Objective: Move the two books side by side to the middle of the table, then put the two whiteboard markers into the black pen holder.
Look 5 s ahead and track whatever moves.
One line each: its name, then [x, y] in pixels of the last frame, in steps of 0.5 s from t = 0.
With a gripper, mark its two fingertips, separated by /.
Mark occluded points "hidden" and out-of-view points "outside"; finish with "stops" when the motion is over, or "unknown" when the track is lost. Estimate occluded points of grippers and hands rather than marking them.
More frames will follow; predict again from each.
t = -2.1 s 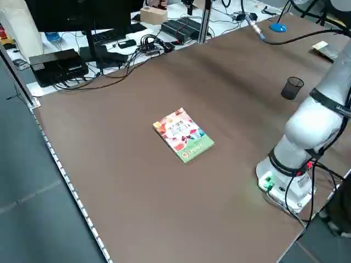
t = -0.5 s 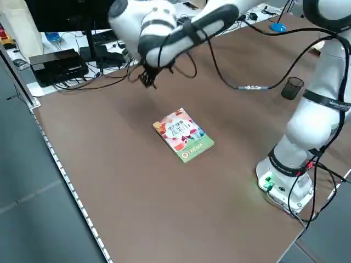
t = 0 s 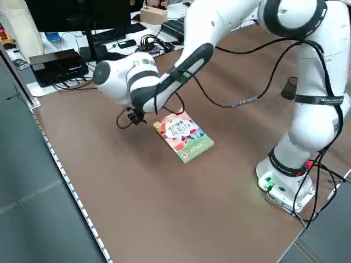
colorful book with green band: [183, 135] [183, 135] [183, 135] [184, 135] [187, 135] [188, 129] [190, 118] [194, 103] [204, 82] [213, 61] [222, 56]
left gripper: [137, 124]/[146, 123] [145, 128]/[153, 125] [153, 133]/[159, 127] [159, 135]/[163, 128] [161, 134]/[164, 130] [164, 125]/[167, 122] [169, 109]/[171, 106] [175, 92]/[177, 89] [185, 71]/[187, 69] [195, 51]/[197, 49] [205, 47]/[207, 45]
right gripper: outside outside outside [317, 48]/[321, 42] [317, 47]/[319, 43] [318, 46]/[320, 43] [321, 44]/[322, 41] [322, 42]/[324, 39] outside outside outside

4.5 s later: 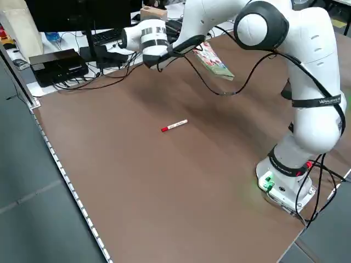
colorful book with green band: [213, 61] [222, 56] [230, 51] [243, 50] [244, 64] [244, 67] [243, 70] stops
left gripper: [195, 51]/[197, 49] [205, 47]/[207, 45] [215, 43]/[217, 41] [228, 45]/[230, 43] [229, 59]/[231, 56] [228, 63]/[231, 61] [228, 68]/[230, 65] [219, 66]/[226, 62] [209, 63]/[223, 59] [200, 61]/[219, 56] [193, 52]/[213, 49]
right gripper: outside outside outside outside [253, 39]/[255, 37] [250, 47]/[252, 44] [247, 54]/[249, 51] outside outside outside outside

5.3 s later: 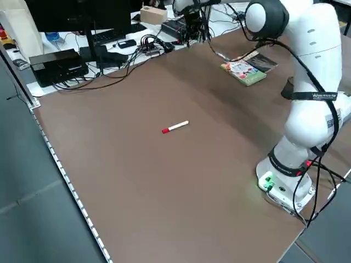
left gripper: [189, 47]/[210, 44] [183, 34]/[205, 30] [183, 28]/[204, 24] [184, 21]/[203, 18] [191, 8]/[208, 5] [182, 28]/[197, 23] [172, 48]/[185, 41] [166, 78]/[172, 68] [166, 109]/[164, 98] [168, 120]/[165, 110] [170, 131]/[167, 122]
right gripper: outside outside outside outside outside outside outside [303, 29]/[316, 33] [304, 33]/[317, 36] [307, 39]/[319, 43] [309, 45]/[320, 50]

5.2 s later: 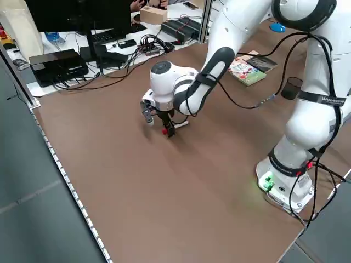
white marker with red cap: [175, 127] [183, 109] [190, 90] [206, 73] [236, 58] [255, 54] [271, 53] [286, 59] [291, 64] [290, 68] [289, 73]
white marker with red cap: hidden hidden hidden [320, 46] [326, 34] hidden hidden hidden hidden hidden hidden
left gripper: [171, 136]/[167, 127] [176, 115]/[174, 109] [181, 95]/[180, 90] [196, 76]/[196, 72] [227, 59]/[227, 55] [247, 53]/[246, 50] [264, 49]/[263, 47] [280, 53]/[279, 50] [286, 57]/[285, 54] [286, 60]/[285, 58] [284, 62]/[284, 58]
right gripper: [310, 48]/[321, 53] [311, 49]/[319, 53] [313, 50]/[317, 53] [316, 46]/[319, 48] [322, 36]/[325, 38] outside outside outside outside outside outside

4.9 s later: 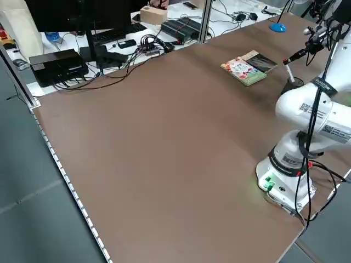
white marker with red cap: [289, 72] [290, 77] [291, 82] [292, 85] stops
white marker with red cap: hidden hidden hidden [313, 27] [304, 39] [301, 53] [299, 63] [300, 67] [299, 74] [296, 84] [294, 90]
left gripper: [286, 64]/[285, 61] [278, 55]/[280, 48] [271, 45]/[274, 36] [254, 34]/[258, 24] [226, 20]/[230, 13] [206, 14]/[219, 10] [191, 12]/[210, 9] [186, 16]/[204, 12] [182, 16]/[200, 12] [181, 14]/[198, 10] [180, 12]/[198, 8]
right gripper: outside outside outside [313, 18]/[317, 19] [305, 30]/[309, 31] [302, 44]/[306, 45] [300, 54]/[305, 56] [301, 59]/[306, 60] [300, 64]/[306, 66] [295, 70]/[306, 72] [289, 68]/[304, 69]

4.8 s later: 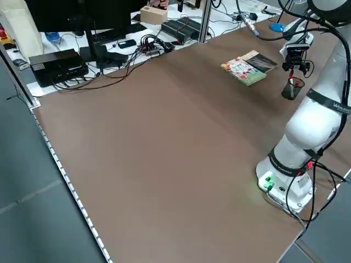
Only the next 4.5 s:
right gripper: [292, 73]/[305, 76] [286, 59]/[302, 59] [282, 44]/[300, 43] [286, 27]/[302, 27] [289, 13]/[304, 15] outside outside outside outside outside

